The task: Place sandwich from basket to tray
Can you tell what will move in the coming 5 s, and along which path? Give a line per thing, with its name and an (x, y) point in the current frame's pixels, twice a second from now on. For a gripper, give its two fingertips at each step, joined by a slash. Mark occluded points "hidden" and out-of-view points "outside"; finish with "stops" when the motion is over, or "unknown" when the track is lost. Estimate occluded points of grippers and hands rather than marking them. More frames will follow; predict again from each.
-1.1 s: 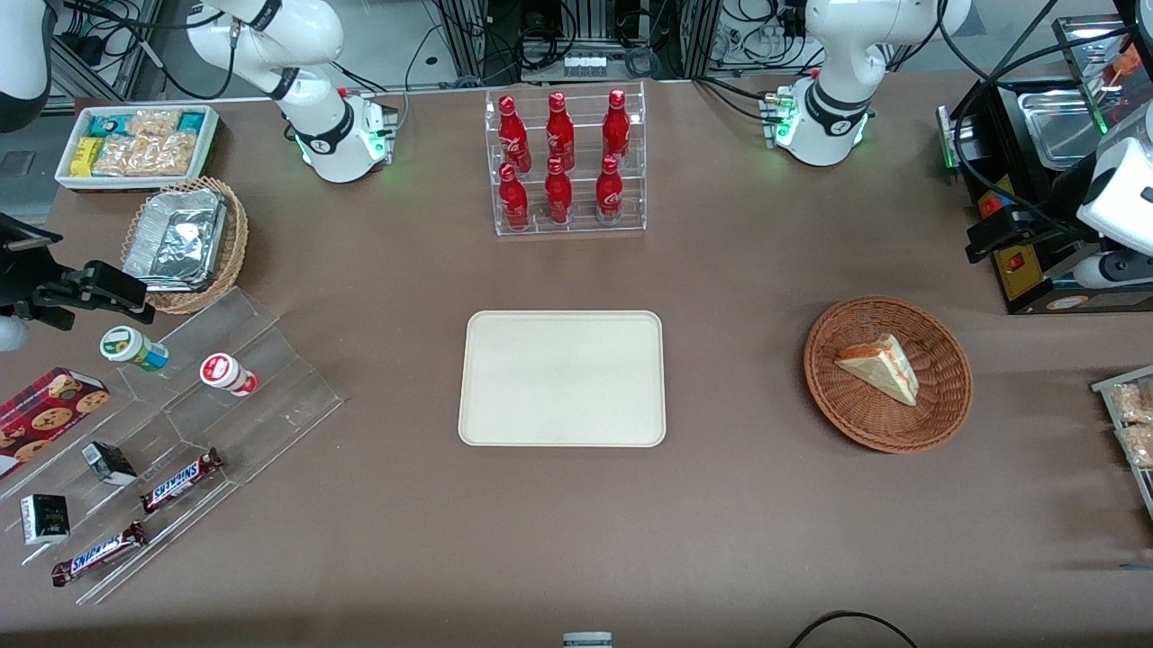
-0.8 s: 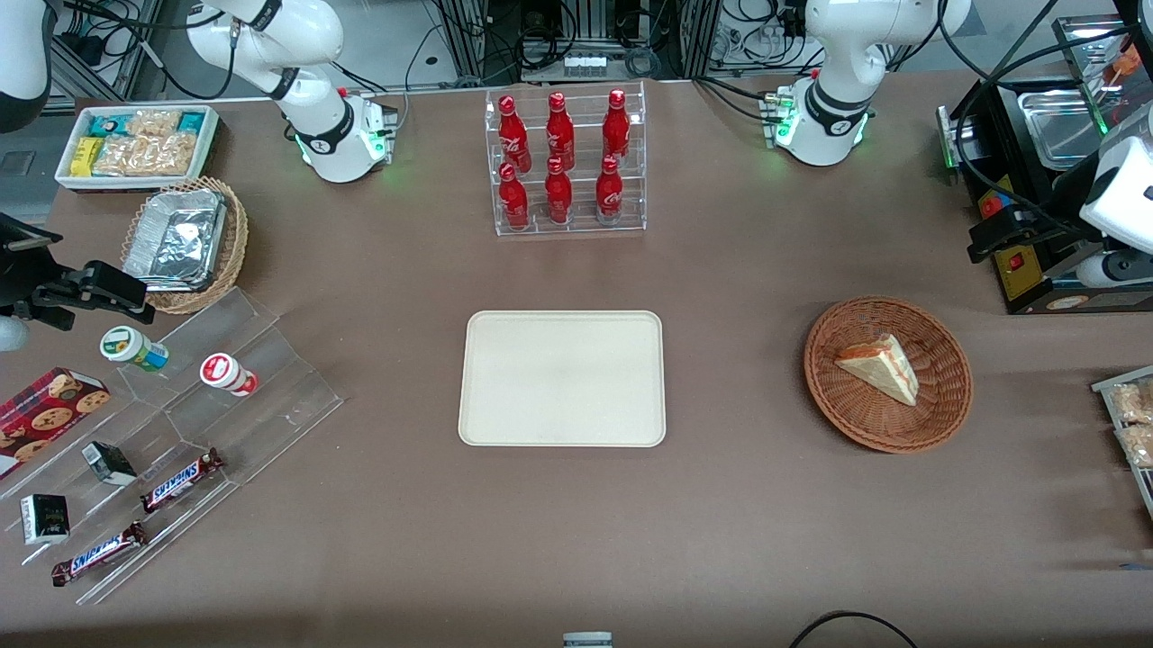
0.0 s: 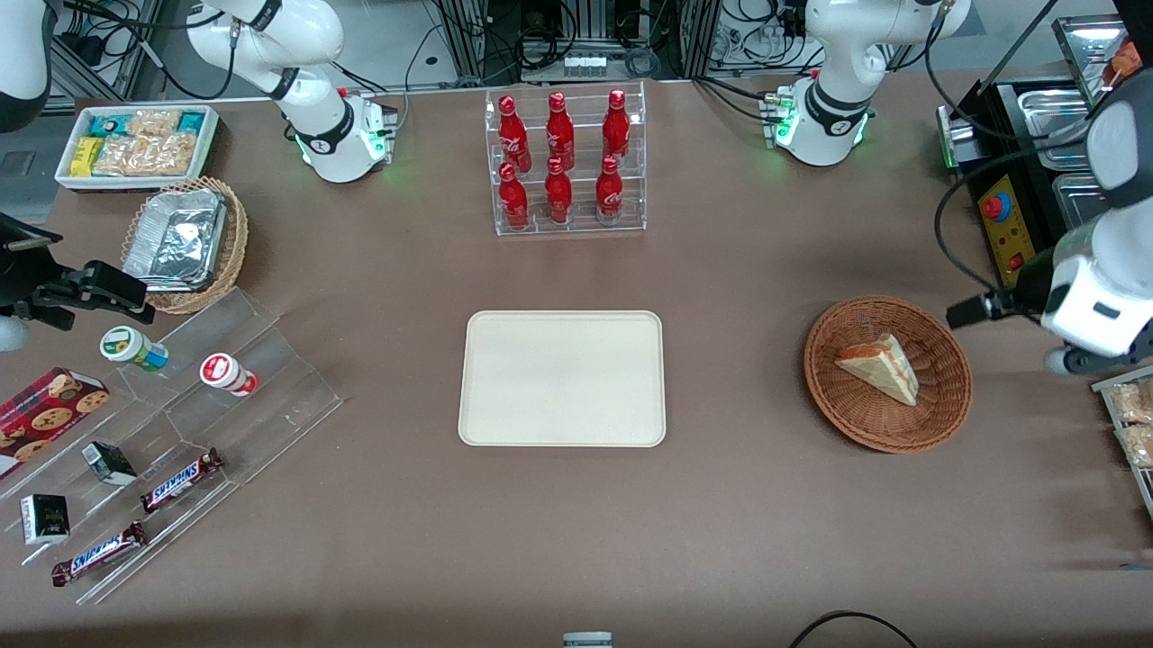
triangular sandwich: (881, 367) (881, 367) (881, 367) (881, 367) (881, 367) (881, 367) (886, 369) (821, 379) (723, 393) (651, 389) (630, 385)
gripper: (953, 323)/(1016, 305) (925, 365)/(973, 335) (885, 388)/(917, 351) (875, 379)/(904, 341) (869, 377)/(893, 340) (866, 376)/(885, 347) (881, 365)/(888, 356) (815, 368)/(823, 361) (714, 379)/(723, 376) (633, 370)/(642, 369) (628, 369)/(639, 369)

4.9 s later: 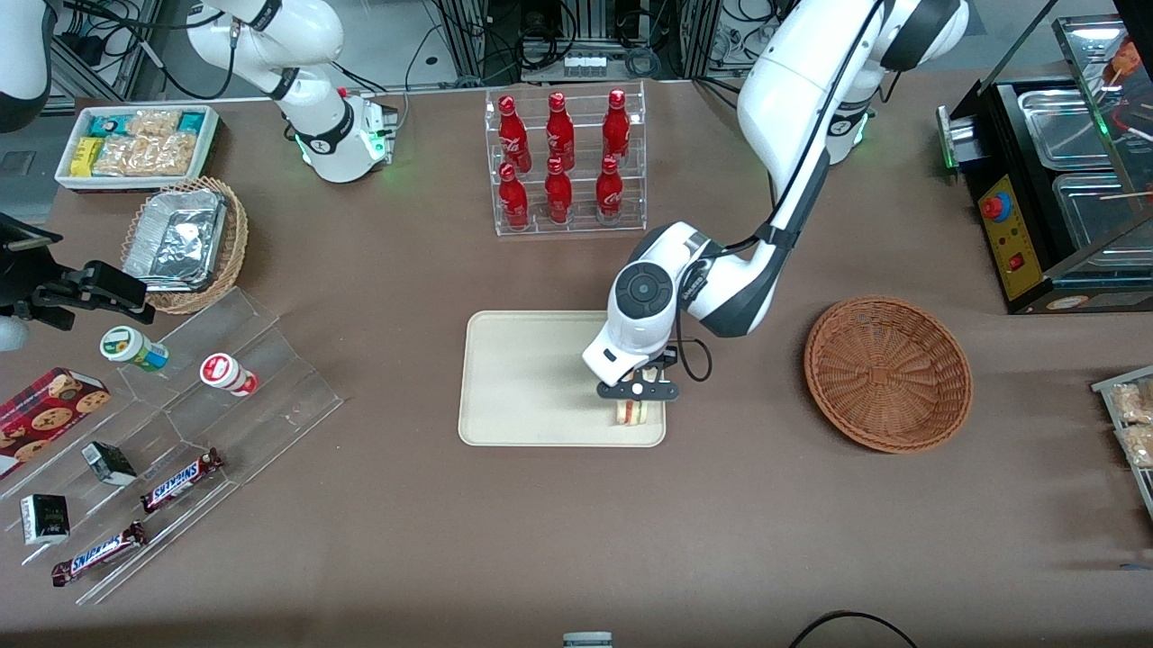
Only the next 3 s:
gripper: (629, 369)/(640, 369) (622, 367)/(635, 367) (614, 366)/(642, 367) (624, 382)/(675, 378) (732, 373)/(791, 365) (829, 349)/(892, 340) (880, 317)/(949, 316)

